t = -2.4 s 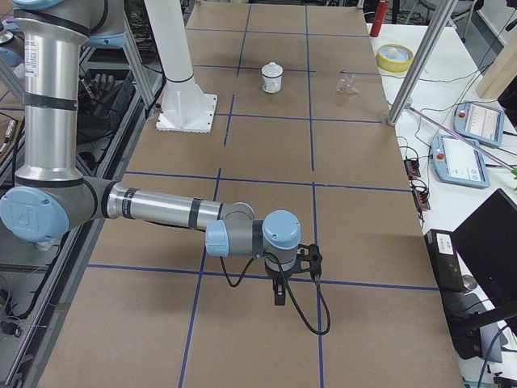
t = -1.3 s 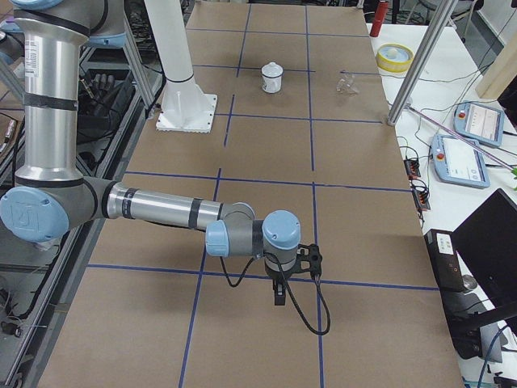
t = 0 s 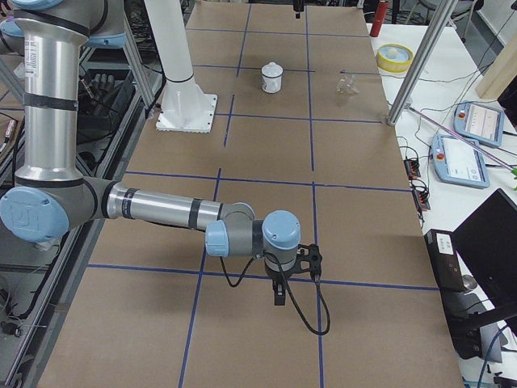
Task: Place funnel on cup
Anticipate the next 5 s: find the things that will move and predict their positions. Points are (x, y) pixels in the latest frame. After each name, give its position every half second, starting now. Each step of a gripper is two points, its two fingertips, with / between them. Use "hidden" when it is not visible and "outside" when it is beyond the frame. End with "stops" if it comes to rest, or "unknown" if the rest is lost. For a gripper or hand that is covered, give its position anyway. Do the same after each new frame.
white cup lid: (272, 69) (272, 69) (272, 69) (272, 69) (272, 69) (272, 69) (272, 69) (272, 68) (268, 60) (265, 52) (261, 48)
robot's left gripper: (301, 17)/(297, 23) (286, 44)/(285, 51) (276, 60)/(276, 68) (273, 64)/(274, 73) (273, 65)/(274, 74) (273, 65)/(274, 74) (272, 66)/(273, 74) (270, 66)/(271, 72) (268, 63)/(269, 66) (265, 44)/(264, 48) (260, 47)/(259, 51)

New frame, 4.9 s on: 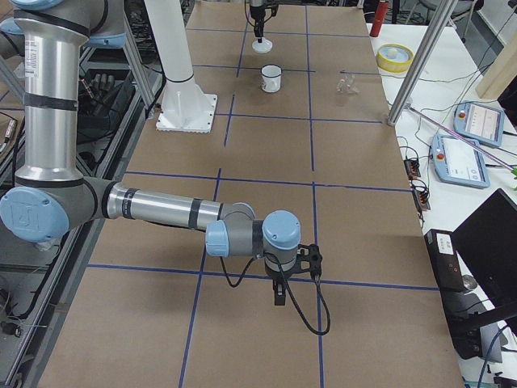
white cup lid: (262, 45) (260, 57) (258, 69) stops
clear funnel: (347, 84) (347, 84) (347, 84) (347, 84) (347, 84) (347, 84) (347, 84) (347, 84) (347, 84) (347, 80) (345, 70)
robot's left gripper: (261, 43)/(259, 47) (259, 63)/(258, 66) (257, 66)/(256, 70) (258, 64)/(257, 70) (275, 44)/(275, 51) (299, 45)/(306, 47) (323, 64)/(335, 62) (337, 77)/(349, 75) (342, 82)/(353, 80) (347, 84)/(352, 83) (356, 76)/(357, 76)

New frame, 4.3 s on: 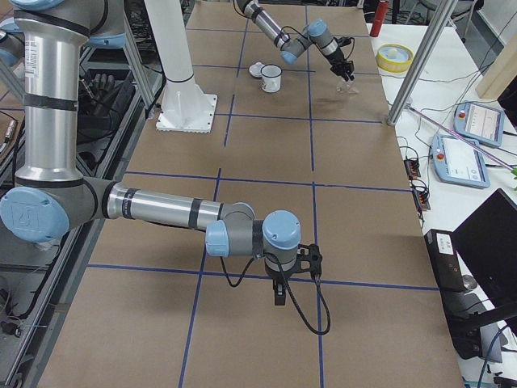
clear funnel: (347, 84) (346, 73) (345, 63) (339, 53) (306, 52) (273, 51) (269, 58) (270, 66) stops
robot's left gripper: (345, 83)/(353, 82) (351, 81)/(353, 81) (362, 65)/(362, 65) (342, 47)/(343, 47) (296, 42)/(296, 42) (273, 57)/(273, 57) (275, 65)/(275, 66) (275, 73)/(275, 74) (271, 77)/(271, 77) (271, 77)/(271, 79) (275, 68)/(277, 77)

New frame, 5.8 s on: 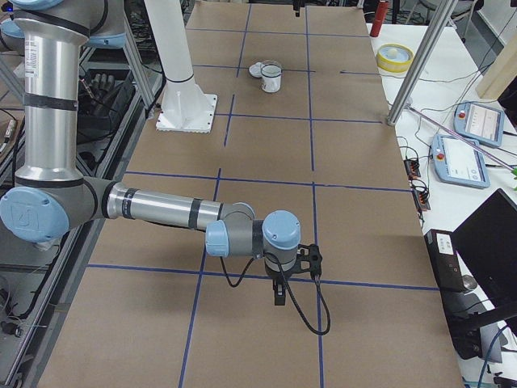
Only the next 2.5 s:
robot's left gripper: (301, 14)/(297, 23) outside outside stops

